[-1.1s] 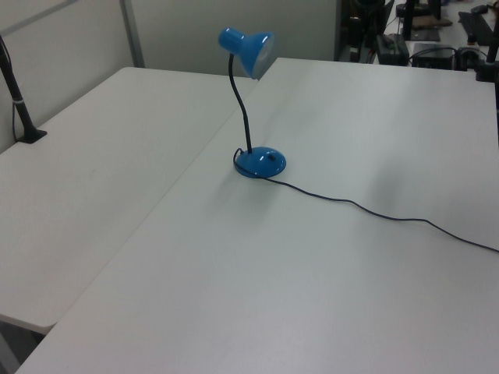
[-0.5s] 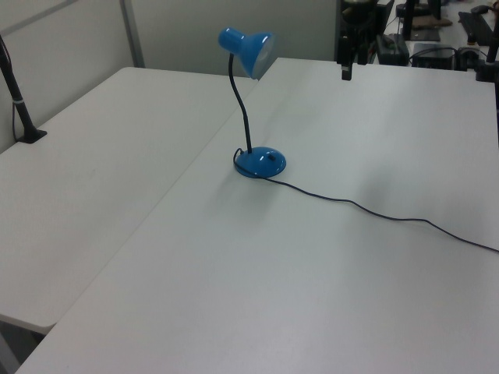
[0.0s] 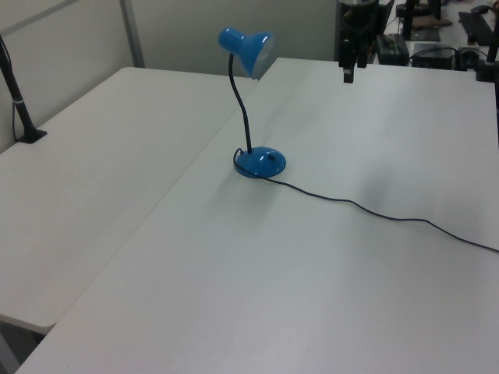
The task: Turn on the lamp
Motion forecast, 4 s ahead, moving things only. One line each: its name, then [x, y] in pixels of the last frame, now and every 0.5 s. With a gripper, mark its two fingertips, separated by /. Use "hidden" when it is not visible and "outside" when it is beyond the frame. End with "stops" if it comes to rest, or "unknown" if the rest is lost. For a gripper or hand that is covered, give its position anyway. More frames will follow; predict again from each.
robot gripper: [349, 82]/[343, 66] [341, 92]/[336, 79] [312, 120]/[310, 109] [288, 142]/[286, 133] [276, 153]/[274, 144] [268, 157]/[266, 148] [270, 151]/[268, 142] [295, 124]/[294, 113] [337, 93]/[334, 79]

